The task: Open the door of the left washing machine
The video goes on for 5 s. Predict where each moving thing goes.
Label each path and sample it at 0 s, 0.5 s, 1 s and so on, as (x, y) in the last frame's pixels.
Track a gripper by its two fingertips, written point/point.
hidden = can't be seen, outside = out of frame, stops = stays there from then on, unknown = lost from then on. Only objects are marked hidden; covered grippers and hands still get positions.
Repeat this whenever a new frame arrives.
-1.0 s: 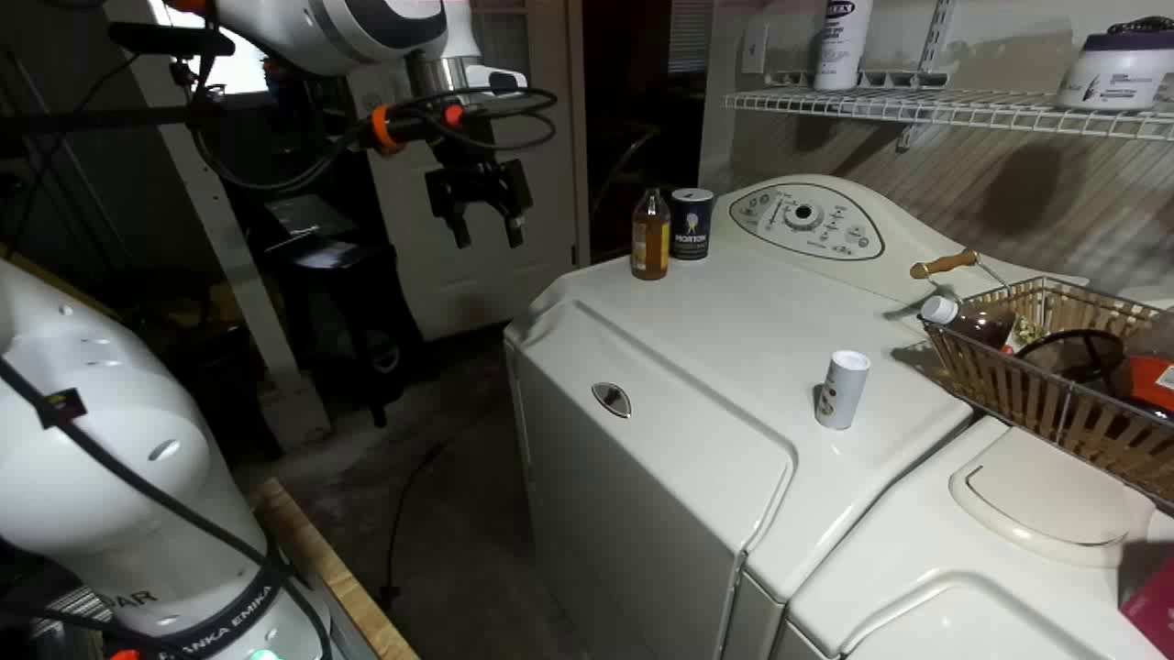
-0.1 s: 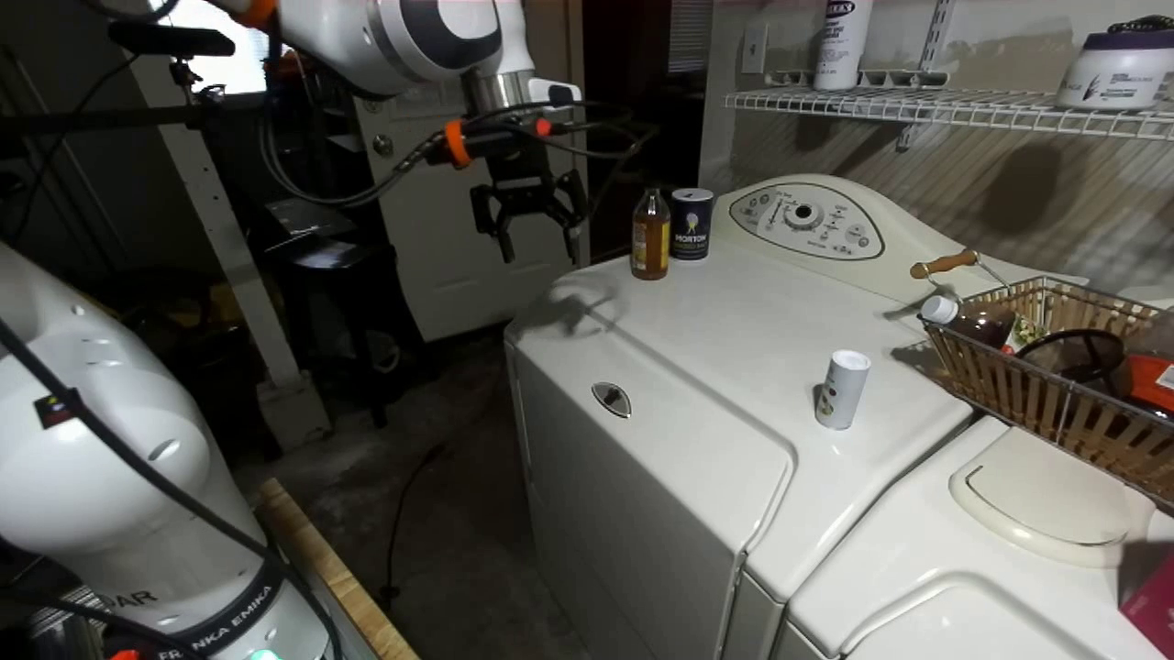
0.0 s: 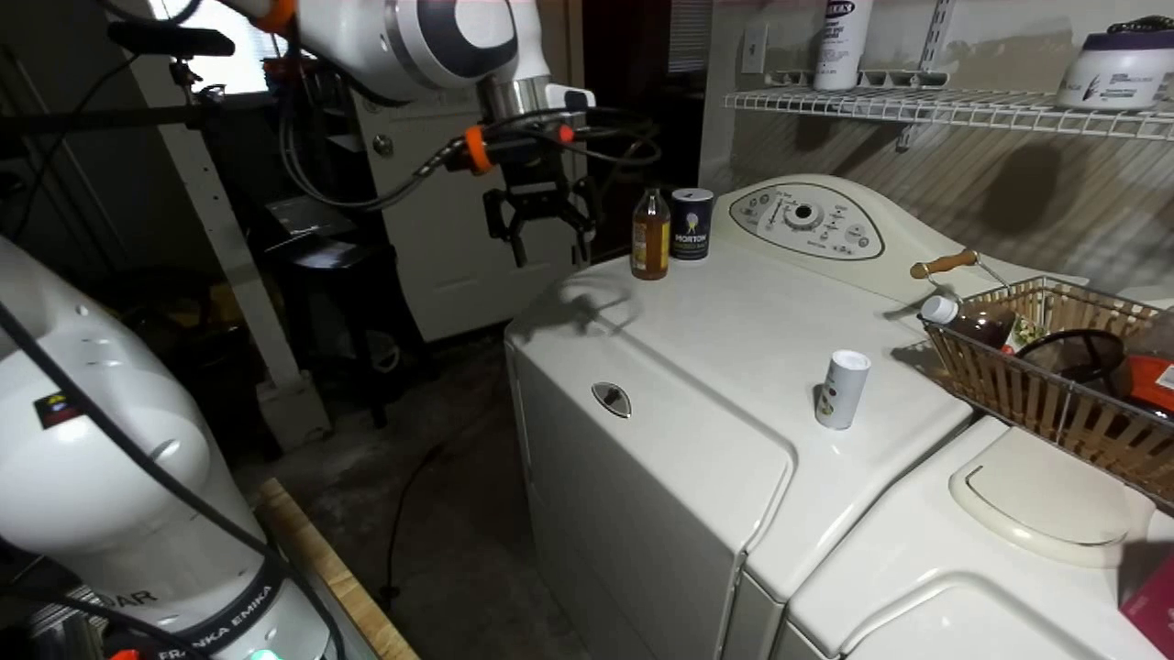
gripper: (586, 258)/(527, 265) (628, 309)/(569, 313) (629, 310)/(570, 315) (653, 337)/(598, 346) (665, 372)/(610, 381) (675, 385)/(621, 396) (673, 391)/(619, 399) (677, 390)/(621, 396) (676, 395)/(621, 402) (675, 395)/(620, 406) (676, 396)/(625, 418)

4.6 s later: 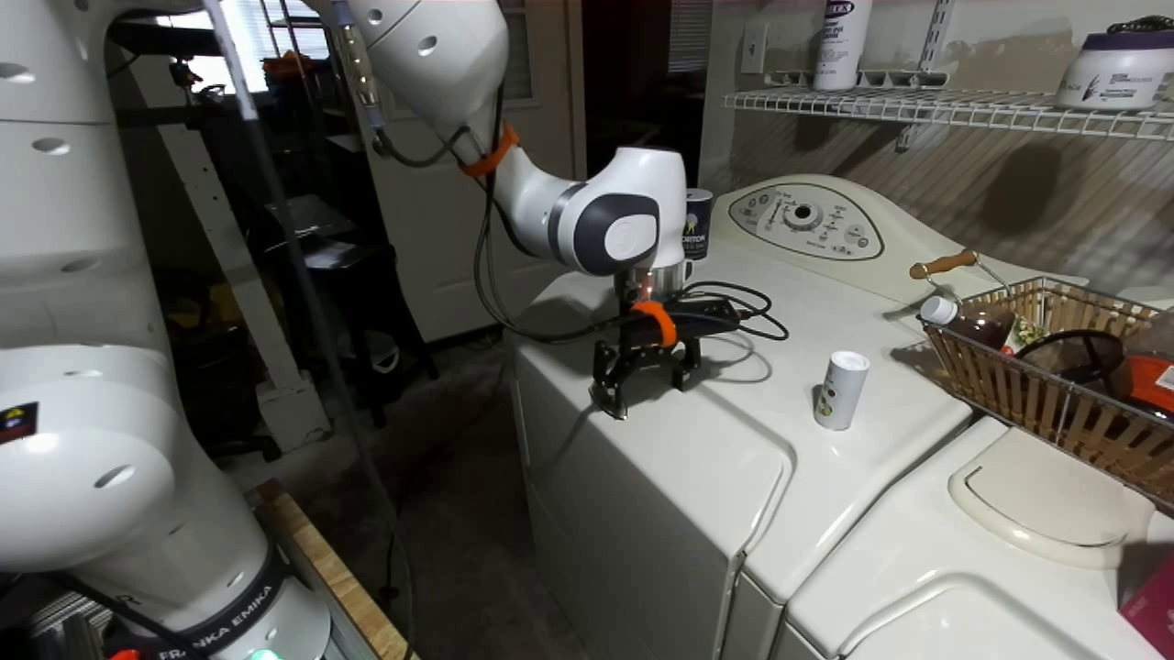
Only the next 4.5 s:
white washing machine door: (637, 482) (637, 482) (637, 482) (637, 482) (619, 489) (552, 516) (503, 535) stops
gripper: (674, 395)/(620, 407) (677, 394)/(627, 417) (678, 393)/(628, 416) (676, 394)/(627, 416) (674, 395)/(628, 421) (613, 453)/(562, 476) (537, 492)/(475, 496) (543, 470)/(480, 467) (583, 444)/(517, 427) (648, 432)/(581, 406)

